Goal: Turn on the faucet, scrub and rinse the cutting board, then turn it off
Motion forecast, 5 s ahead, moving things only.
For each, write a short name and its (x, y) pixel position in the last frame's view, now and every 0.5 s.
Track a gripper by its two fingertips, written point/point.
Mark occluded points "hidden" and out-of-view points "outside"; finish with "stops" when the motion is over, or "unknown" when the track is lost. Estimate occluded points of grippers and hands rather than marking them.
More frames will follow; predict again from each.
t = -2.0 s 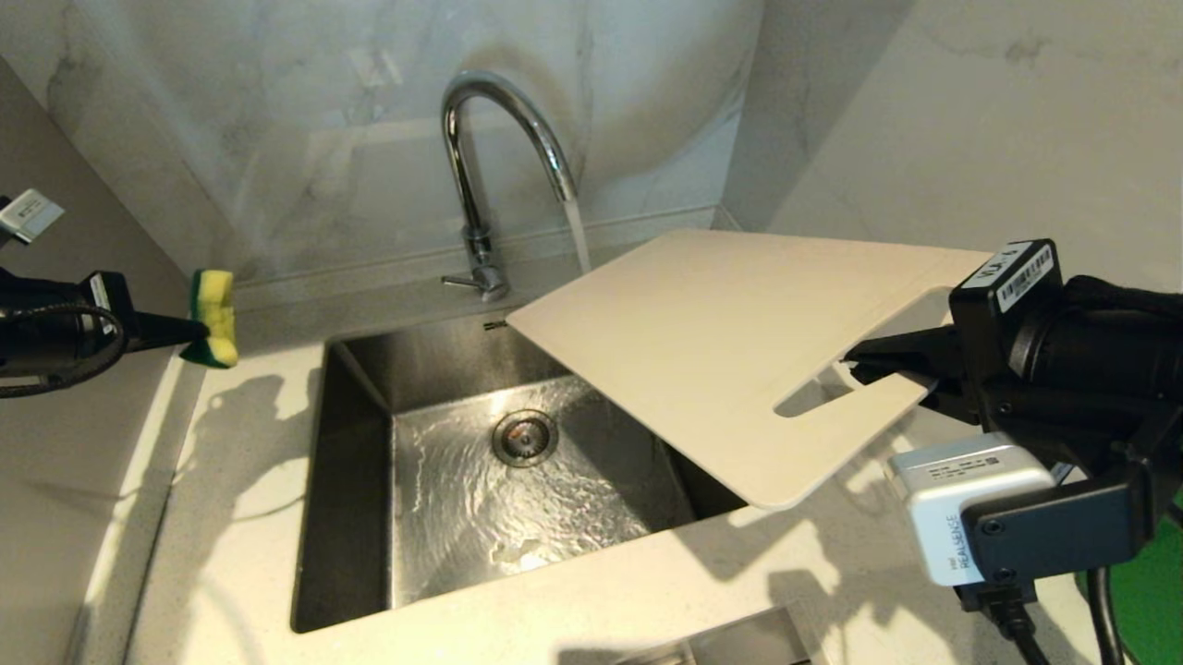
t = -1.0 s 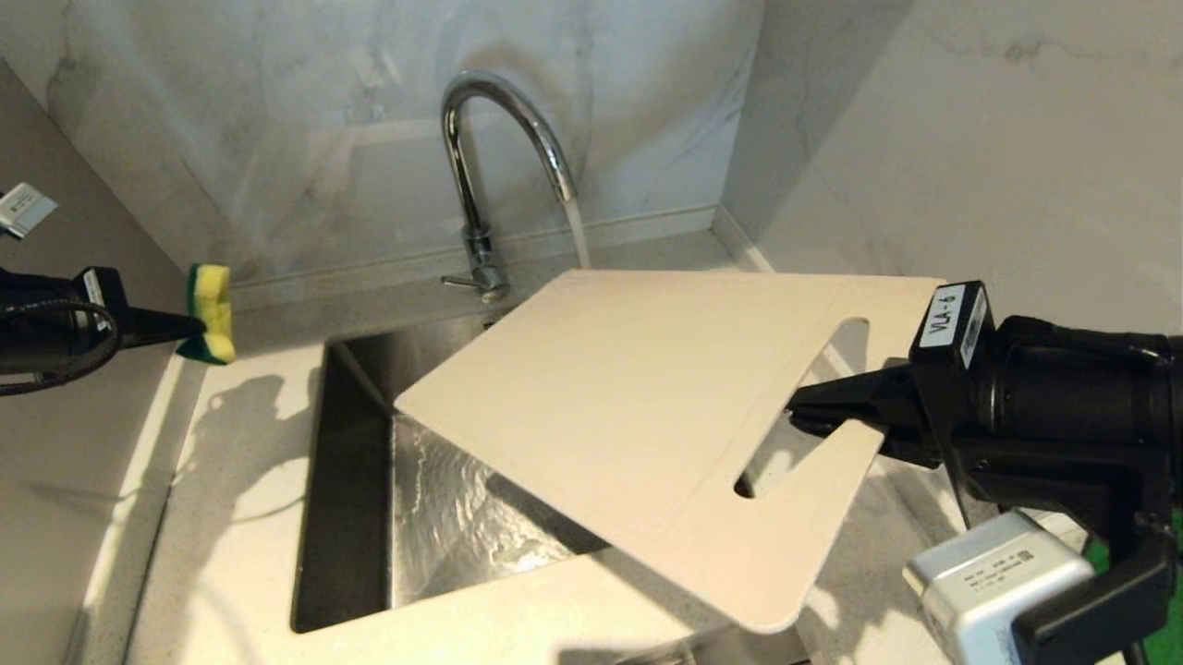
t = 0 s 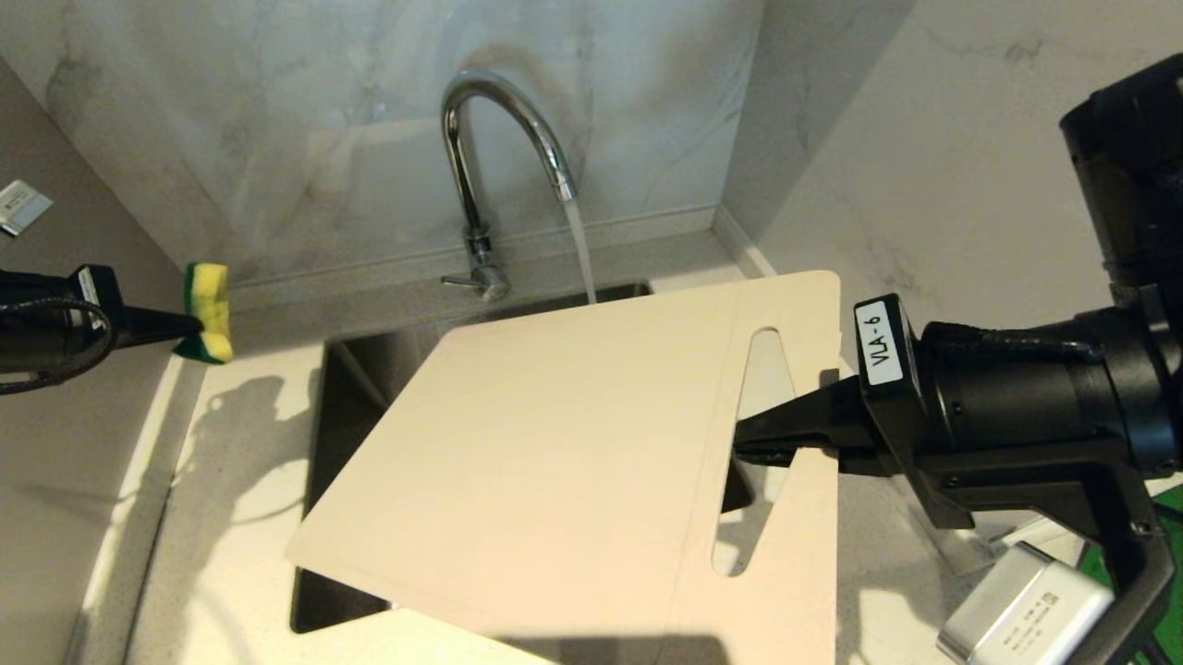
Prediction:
beige cutting board: (603, 482) (610, 488) (613, 489) (594, 455) (590, 425) (600, 393) (616, 377) (633, 384) (647, 392) (654, 393) (660, 374)
yellow and green sponge: (207, 312) (208, 310) (209, 308) (213, 307) (218, 309) (221, 312) (224, 316) (226, 317) (229, 318) (235, 322) (248, 330)
robot's left gripper: (190, 333)/(191, 332) (192, 330)/(193, 330) (195, 330)/(197, 329) (198, 329)/(200, 328) (200, 329)/(201, 329) (205, 332)/(206, 331) (209, 336)/(210, 335) (211, 337)/(212, 337) (212, 338)/(214, 337) (216, 341)/(217, 340) (226, 347)/(227, 346)
robot's right gripper: (742, 448)/(735, 440) (758, 476)/(749, 470) (733, 422)/(725, 418) (691, 388)/(683, 386) (683, 378)/(676, 375) (683, 353)/(676, 351) (694, 342)/(688, 339) (696, 334)/(690, 331) (697, 334)/(691, 332) (695, 335)/(691, 332) (699, 319)/(694, 317)

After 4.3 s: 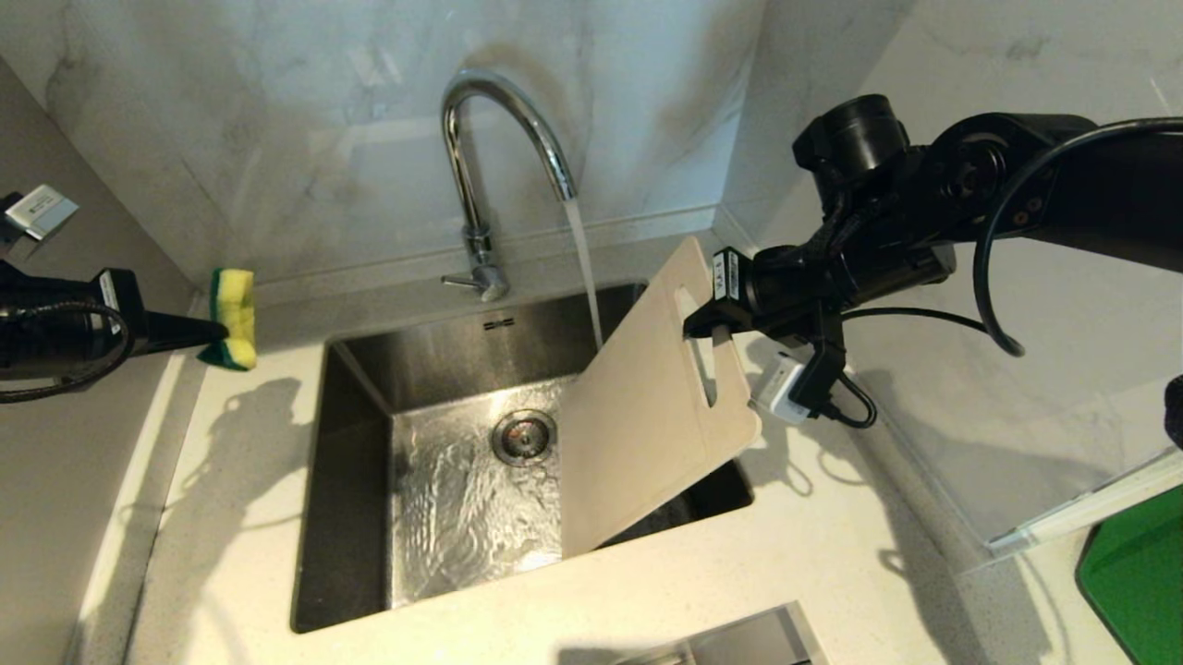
beige cutting board: (653, 399) (658, 381) (663, 362) (668, 344) (662, 334) (637, 337) (614, 346) (610, 342) (605, 333) (607, 324) (611, 321)
yellow and green sponge: (231, 320) (244, 328) (256, 335) (272, 344) (315, 351) (392, 337) (474, 297) (528, 270) (559, 270) (560, 295) (543, 329)
robot's left gripper: (214, 339)/(216, 338) (224, 345)/(225, 344) (235, 354)/(236, 353) (254, 363)/(255, 362) (288, 374)/(289, 373) (384, 365)/(385, 364) (465, 309)/(466, 308) (528, 276)/(529, 275) (551, 285)/(552, 284) (552, 308)/(553, 307) (537, 342)/(538, 341)
robot's right gripper: (695, 335)/(690, 333) (697, 329)/(692, 327) (707, 295)/(702, 293) (716, 262)/(711, 259) (717, 253)/(712, 249) (684, 250)/(680, 246) (660, 256)/(656, 252) (657, 253)/(652, 249) (657, 241)/(652, 237) (657, 232)/(652, 228) (658, 229)/(653, 224)

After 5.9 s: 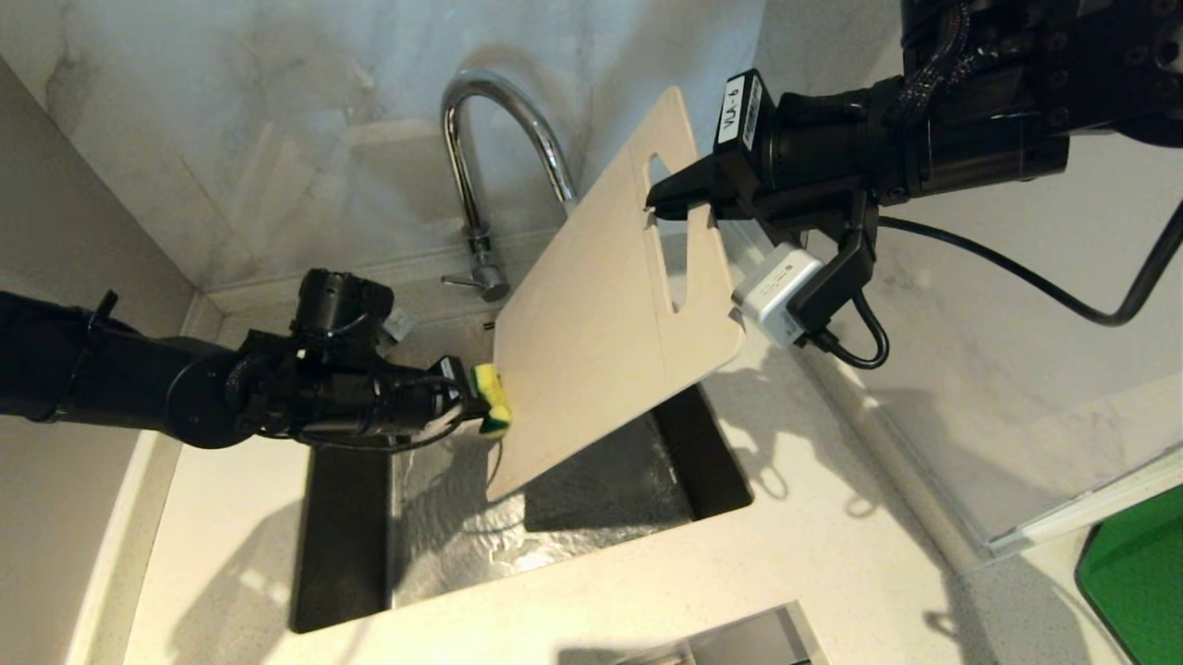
yellow and green sponge: (490, 399) (479, 394) (530, 342) (519, 374) (508, 406) (499, 385) (490, 357) (527, 293) (530, 332) (515, 379) (490, 407)
robot's left gripper: (481, 412)/(482, 411) (462, 404)/(463, 403) (517, 355)/(518, 354) (549, 388)/(550, 387) (499, 416)/(501, 415) (476, 451)/(477, 450) (471, 389)/(472, 388) (515, 289)/(516, 288) (520, 343)/(521, 342) (502, 389)/(504, 388) (474, 419)/(475, 419)

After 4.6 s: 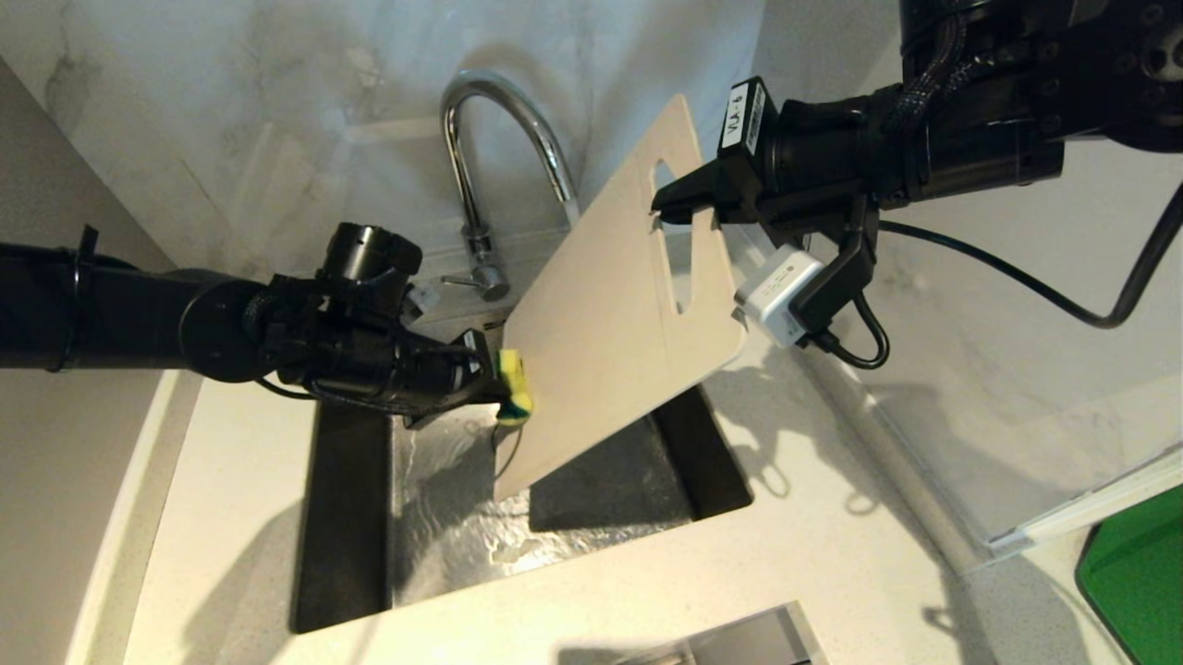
beige cutting board: (616, 305) (616, 298) (616, 303) (616, 310) (616, 327) (617, 336) (607, 313) (600, 307) (597, 315) (584, 320) (572, 323)
yellow and green sponge: (512, 388) (485, 407) (468, 368) (452, 329) (442, 312) (442, 302) (444, 302) (449, 306) stops
robot's left gripper: (500, 398)/(501, 397) (472, 420)/(473, 419) (463, 382)/(464, 381) (437, 344)/(438, 343) (427, 326)/(428, 325) (427, 315)/(429, 314) (430, 317)/(431, 316) (434, 320)/(435, 319) (437, 324)/(438, 323) stops
robot's right gripper: (666, 213)/(661, 208) (671, 205)/(666, 199) (674, 201)/(669, 195) (671, 219)/(666, 214) (670, 236)/(665, 231) (670, 246)/(665, 241) (658, 227)/(653, 222) (654, 229)/(650, 225) (649, 236)/(645, 231) (643, 245)/(640, 240) (627, 244)/(623, 239)

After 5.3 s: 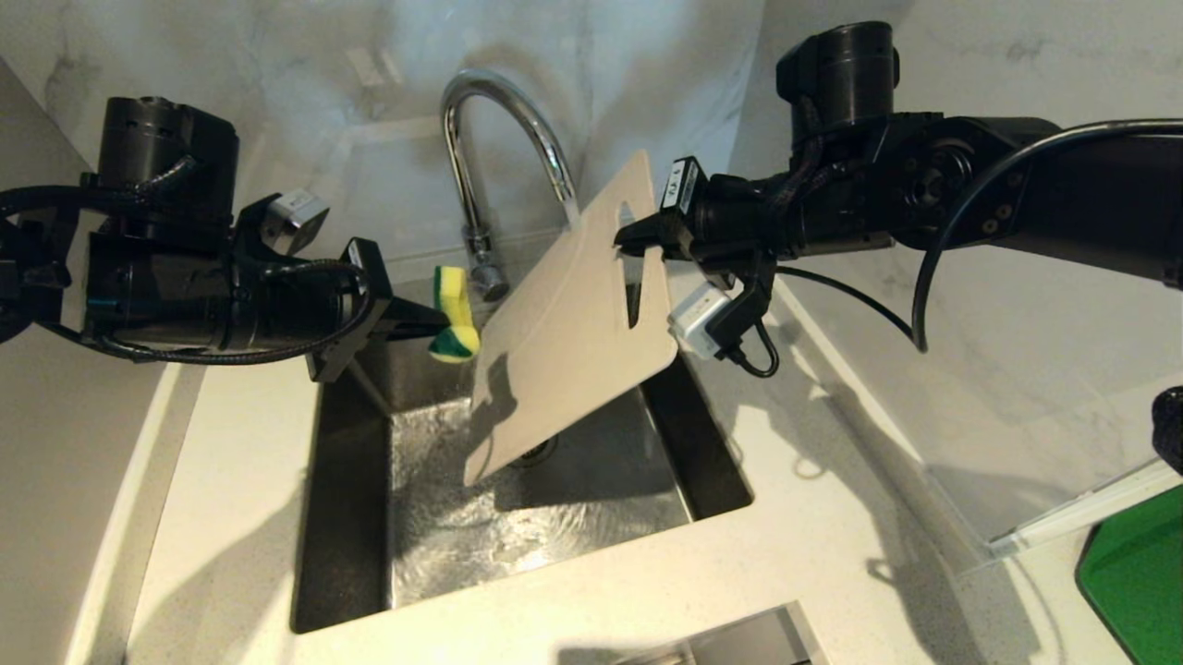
beige cutting board: (571, 325) (582, 353) (579, 353) (576, 352) (575, 351) (590, 350) (600, 348) stops
yellow and green sponge: (453, 314) (455, 316) (486, 302) (519, 288) (546, 281) (536, 323) (510, 364) (488, 393) (475, 397) (523, 381) (545, 332)
robot's left gripper: (439, 328)/(440, 327) (440, 330)/(441, 329) (452, 343)/(453, 342) (489, 306)/(490, 305) (539, 291)/(540, 290) (535, 342)/(536, 341) (506, 382)/(507, 381) (483, 407)/(484, 407) (460, 409)/(461, 408) (523, 393)/(524, 392) (532, 346)/(533, 345)
robot's right gripper: (626, 247)/(622, 242) (634, 271)/(630, 267) (646, 264)/(642, 259) (638, 252)/(633, 246) (633, 258)/(628, 252) (634, 256)/(629, 250) (634, 253)/(629, 246) (634, 256)/(629, 249) (635, 253)/(630, 246) (642, 251)/(637, 244) (644, 250)/(639, 242)

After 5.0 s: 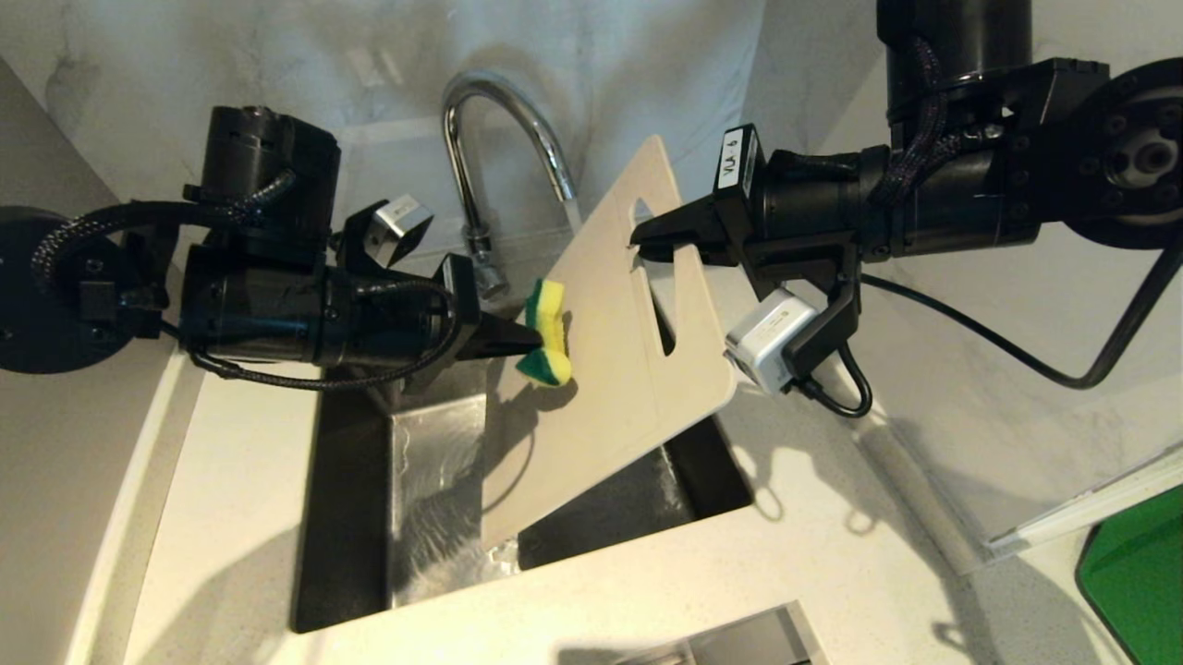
beige cutting board: (606, 347) (606, 347) (601, 340) (600, 341) (599, 341) (600, 339) (600, 340) (611, 353) (642, 382) (673, 411) (691, 429)
yellow and green sponge: (545, 332) (541, 336) (536, 417) (508, 438) (482, 461) (466, 489) (450, 482) (430, 446) (409, 432) (388, 418) (375, 410)
robot's left gripper: (532, 346)/(533, 345) (525, 352)/(526, 350) (522, 429)/(523, 428) (500, 447)/(502, 446) (465, 472)/(466, 471) (451, 500)/(452, 499) (440, 501)/(441, 500) (409, 450)/(410, 449) (369, 423)/(370, 422) (362, 425)/(363, 424) (359, 425)/(359, 424)
robot's right gripper: (644, 250)/(639, 242) (644, 248)/(639, 241) (644, 241)/(639, 233) (645, 239)/(640, 232) (645, 239)/(640, 231) (645, 238)/(640, 230) (646, 236)/(642, 227) (656, 247)/(651, 239) (683, 261)/(679, 251) (750, 283)/(747, 273) (792, 296)/(790, 285)

